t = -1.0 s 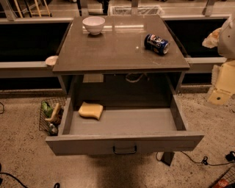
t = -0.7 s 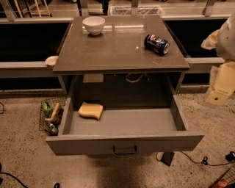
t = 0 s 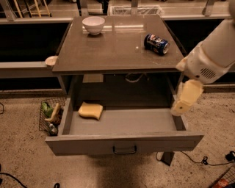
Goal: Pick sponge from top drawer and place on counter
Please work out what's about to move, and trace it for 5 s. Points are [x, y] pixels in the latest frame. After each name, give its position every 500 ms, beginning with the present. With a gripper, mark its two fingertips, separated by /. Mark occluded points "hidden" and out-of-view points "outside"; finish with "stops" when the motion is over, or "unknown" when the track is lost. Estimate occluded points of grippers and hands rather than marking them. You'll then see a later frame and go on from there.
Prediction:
robot gripper: [175, 113]/[177, 68] [155, 117]/[161, 75] [136, 121]/[146, 83] [127, 120]/[138, 87] [120, 120]/[132, 89] [113, 120]/[126, 90] [107, 120]/[121, 91] [100, 122]/[113, 93] [96, 124]/[107, 94] [93, 125]/[104, 95] [91, 126]/[102, 95]

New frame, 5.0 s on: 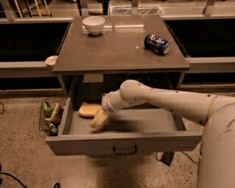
yellow sponge: [91, 111] [90, 111] [89, 112] [96, 109] [104, 105] [106, 101] [114, 88] [116, 77] [119, 66] [122, 52] [122, 41]
robot gripper: [91, 126]/[102, 95] [91, 123]/[98, 99] [90, 118]/[94, 105] [97, 115]/[101, 102] [106, 111]/[109, 98] [108, 107]/[111, 94] [116, 95]/[119, 81] [119, 85]/[122, 69] [122, 74]/[124, 58] [124, 60]/[128, 45] [123, 50]/[127, 36]

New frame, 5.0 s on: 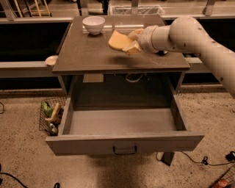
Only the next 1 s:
yellow sponge: [122, 41] [118, 38] [115, 37]
robot gripper: [123, 50]/[127, 36] [120, 46]/[124, 33] [117, 45]/[122, 31]

